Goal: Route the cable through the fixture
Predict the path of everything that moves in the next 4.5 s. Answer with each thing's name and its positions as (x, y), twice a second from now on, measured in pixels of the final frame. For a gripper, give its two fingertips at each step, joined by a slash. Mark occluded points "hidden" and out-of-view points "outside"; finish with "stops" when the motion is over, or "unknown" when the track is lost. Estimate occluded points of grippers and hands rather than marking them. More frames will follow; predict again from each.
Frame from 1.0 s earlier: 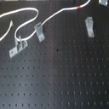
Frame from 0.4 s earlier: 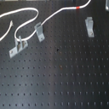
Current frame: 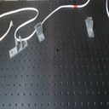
white cable with red marker: (42, 23) (43, 22) (43, 20) (43, 19) (44, 18) (43, 17) (43, 17) (43, 16) stops
robot gripper: outside outside (95, 3)/(94, 1) (91, 6)/(90, 4) (87, 10)/(87, 7) (85, 12)/(85, 9) (83, 14)/(83, 11) (81, 17)/(82, 14) (80, 20)/(80, 17) (80, 22)/(80, 20)

